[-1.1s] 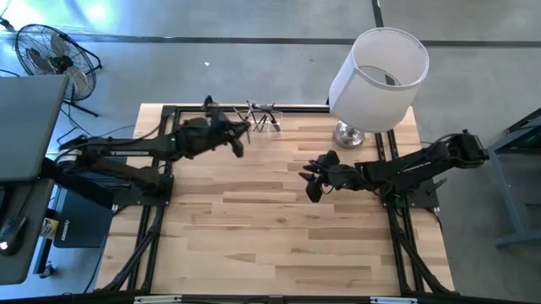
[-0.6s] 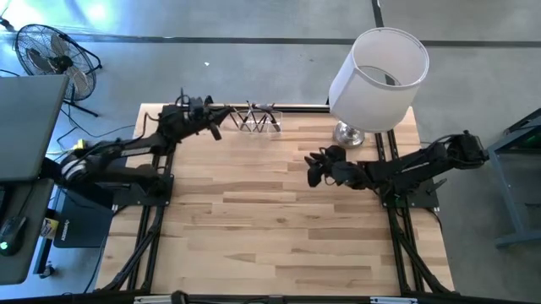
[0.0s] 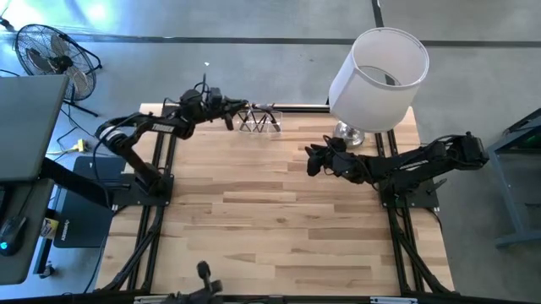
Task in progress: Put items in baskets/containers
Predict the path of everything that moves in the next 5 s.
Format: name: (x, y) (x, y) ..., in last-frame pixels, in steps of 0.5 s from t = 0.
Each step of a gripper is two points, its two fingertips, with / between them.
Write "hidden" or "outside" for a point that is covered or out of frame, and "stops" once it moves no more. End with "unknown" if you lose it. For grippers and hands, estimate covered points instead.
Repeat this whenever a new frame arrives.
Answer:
robot's left gripper: (246, 102)/(246, 103) (250, 104)/(250, 105) (249, 110)/(250, 111) (249, 111)/(250, 112) (248, 109)/(250, 113) (245, 97)/(248, 102) (266, 135)/(266, 136) (272, 170)/(272, 170) (246, 179)/(246, 179) (225, 174)/(225, 174) (220, 168)/(220, 168)
robot's right gripper: (305, 148)/(310, 146) (305, 148)/(310, 146) (306, 145)/(311, 143) (307, 144)/(312, 142) (307, 144)/(312, 142) (307, 145)/(312, 142) (303, 160)/(307, 155) (304, 185)/(304, 185) (314, 193)/(314, 193) (319, 190)/(319, 190) (319, 189)/(319, 189)

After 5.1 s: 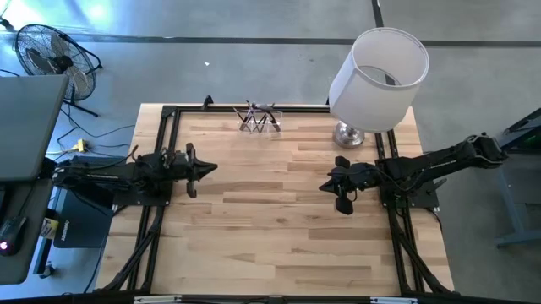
robot's right gripper: (319, 189)/(319, 189) (319, 190)/(319, 190) (319, 190)/(319, 190) (326, 187)/(326, 187) (329, 178)/(329, 178) (340, 173)/(340, 173) stops

